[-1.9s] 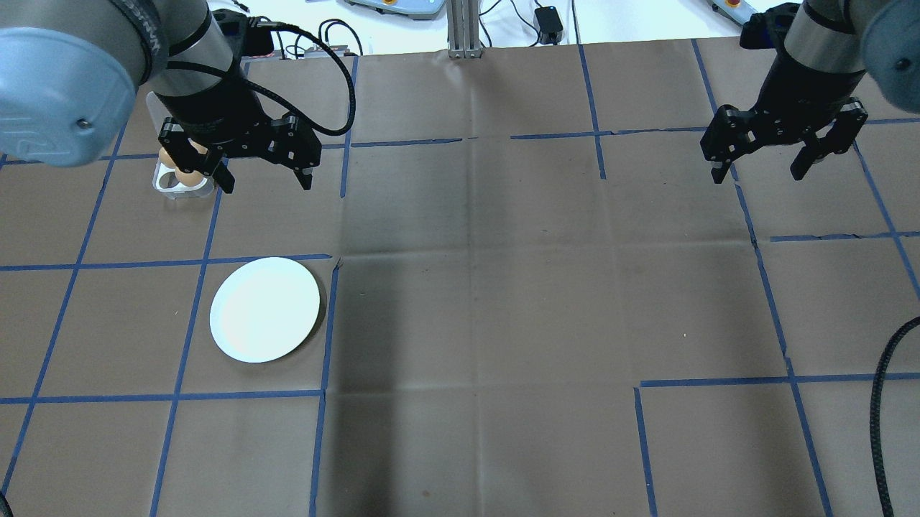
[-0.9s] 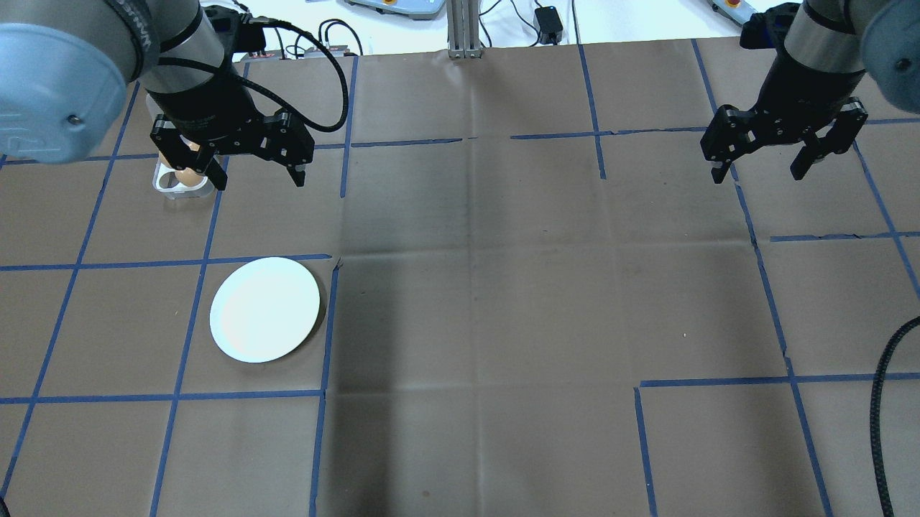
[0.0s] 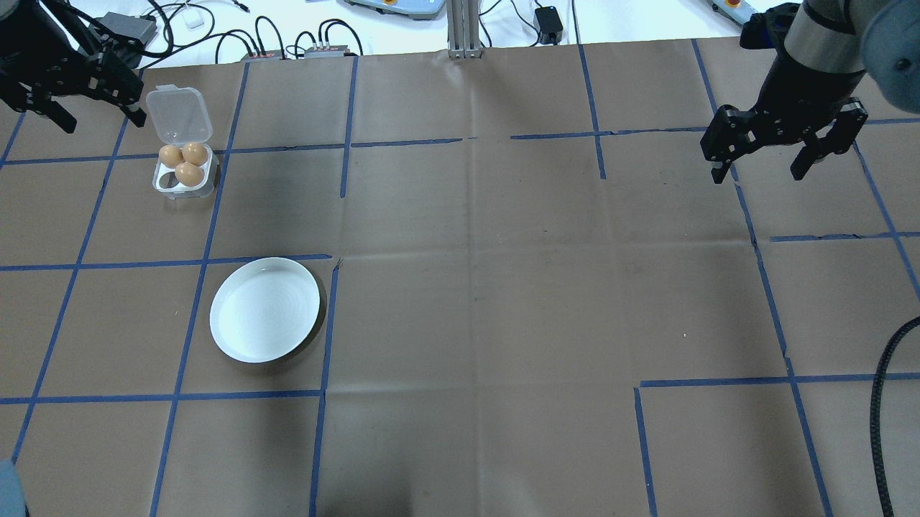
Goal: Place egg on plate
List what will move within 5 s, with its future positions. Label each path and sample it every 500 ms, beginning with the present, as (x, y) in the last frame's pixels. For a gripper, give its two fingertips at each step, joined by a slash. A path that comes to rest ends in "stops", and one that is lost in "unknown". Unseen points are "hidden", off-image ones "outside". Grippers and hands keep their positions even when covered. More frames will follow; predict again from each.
robot's left gripper: (76, 126)/(142, 122) (67, 113)/(124, 114) (104, 137)/(153, 138) (133, 160)/(179, 162) (153, 177)/(197, 178) (155, 174)/(199, 176) (161, 176)/(203, 177) (168, 176)/(197, 177) (174, 176)/(193, 177) (181, 176)/(187, 176) (183, 168)/(187, 168)

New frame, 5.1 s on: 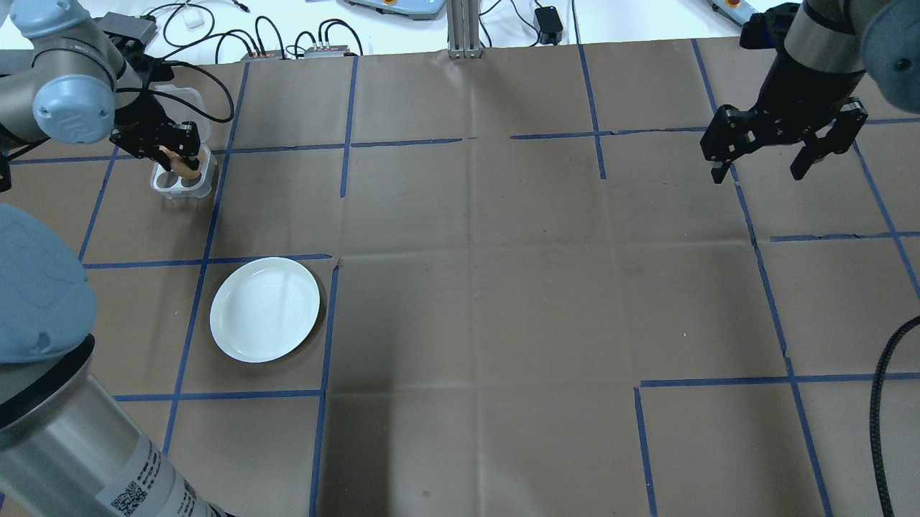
brown egg: (183, 167) (157, 158) (185, 175) (238, 244) (260, 286) (267, 296) (267, 285) (267, 283) (267, 283) (265, 282) (256, 279)
robot's left gripper: (181, 167)/(185, 167) (147, 155)/(150, 155) (185, 163)/(187, 162) (239, 248)/(240, 248) (263, 292)/(266, 292) (237, 296)/(289, 295) (220, 275)/(275, 274) (169, 217)/(227, 215) (132, 163)/(187, 164) (116, 142)/(162, 157) (112, 124)/(137, 158)

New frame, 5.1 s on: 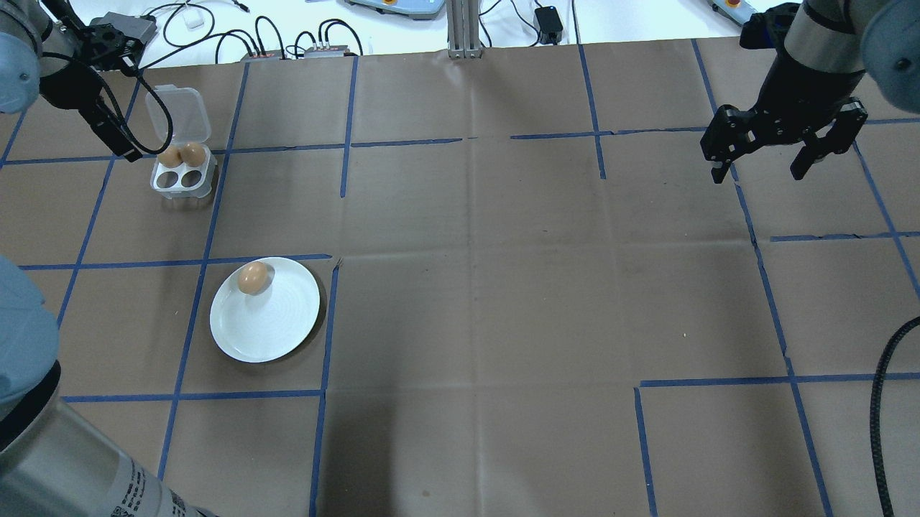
brown egg: (171, 155) (171, 155) (171, 155) (171, 155) (171, 155) (172, 154) (173, 153) (166, 147) (147, 131) (130, 140) (170, 203)
robot's left gripper: (113, 121)/(135, 156) (126, 101)/(137, 139) (152, 120)/(161, 155) (161, 133)/(168, 166) (166, 141)/(172, 171) (169, 147)/(173, 168) (170, 151)/(173, 164) (167, 149)/(170, 158) (146, 128)/(149, 137) (130, 134)/(136, 142) (163, 198)/(175, 203)

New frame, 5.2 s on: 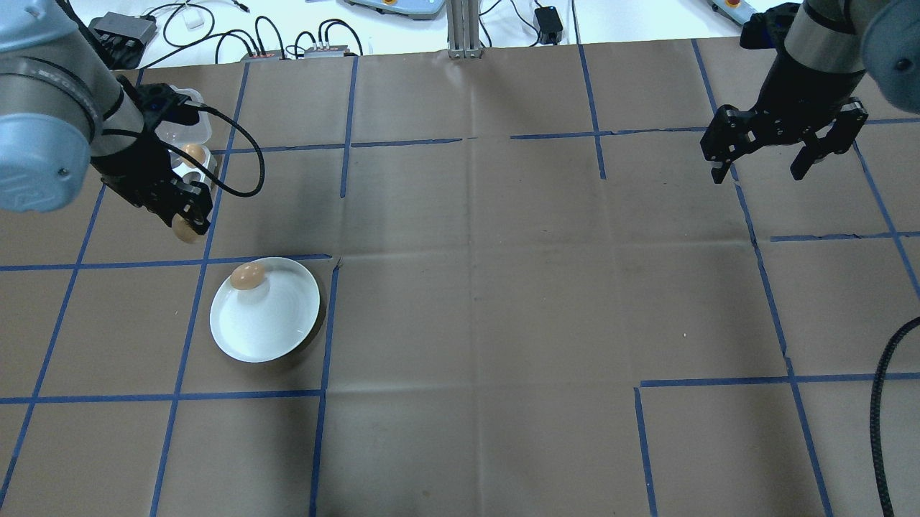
brown egg: (185, 228) (236, 272) (263, 291) (278, 291) (297, 282) stops
robot's left gripper: (186, 227)/(199, 230) (235, 272)/(249, 271) (243, 292)/(287, 286) (235, 283)/(288, 275) (199, 231)/(257, 223) (167, 184)/(224, 174) (147, 119)/(199, 113) (160, 123)/(206, 122) (171, 145)/(215, 144) (171, 151)/(213, 150) (174, 158)/(205, 156)

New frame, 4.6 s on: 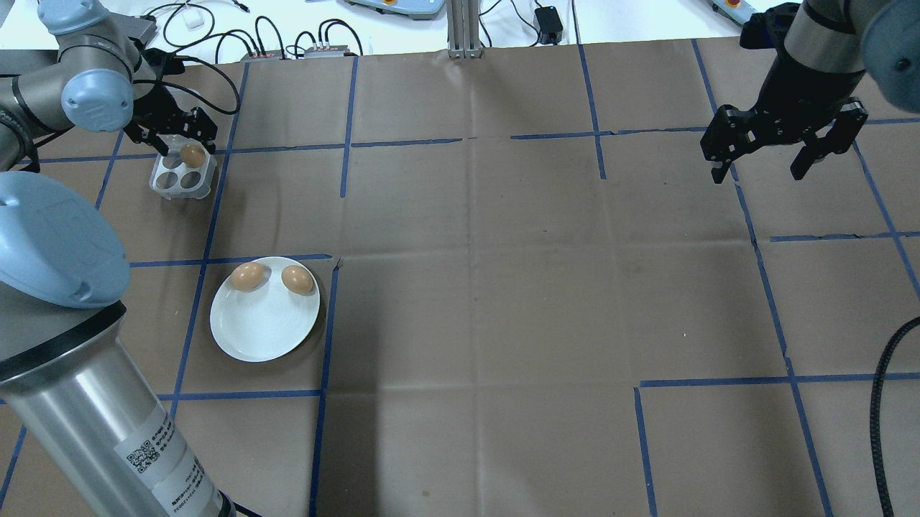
brown egg: (194, 154) (193, 154) (187, 155) (187, 155) (173, 149) (159, 153) (165, 190) (221, 265) (248, 290) (260, 300) (255, 305)
robot's left gripper: (170, 152)/(211, 151) (176, 160)/(204, 159) (178, 160)/(202, 159) (182, 159)/(198, 159) (180, 156)/(188, 155) (149, 145)/(157, 144) (160, 194)/(169, 193) (219, 271)/(227, 270) (238, 306)/(268, 301) (224, 292)/(278, 284) (199, 249)/(257, 242)

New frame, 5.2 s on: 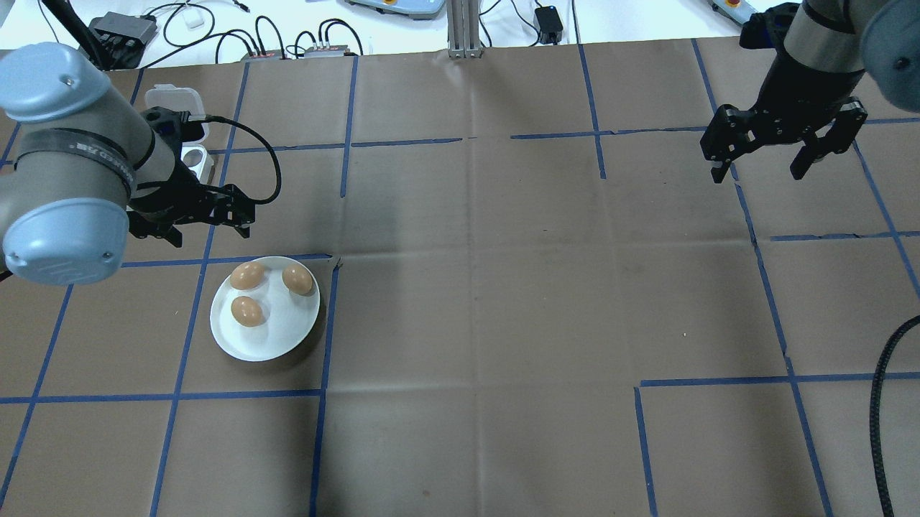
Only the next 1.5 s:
brown egg: (247, 312) (230, 323) stops
robot's left gripper: (183, 241)/(245, 233) (167, 223)/(237, 211) (196, 195)/(270, 182) (217, 184)/(292, 172)

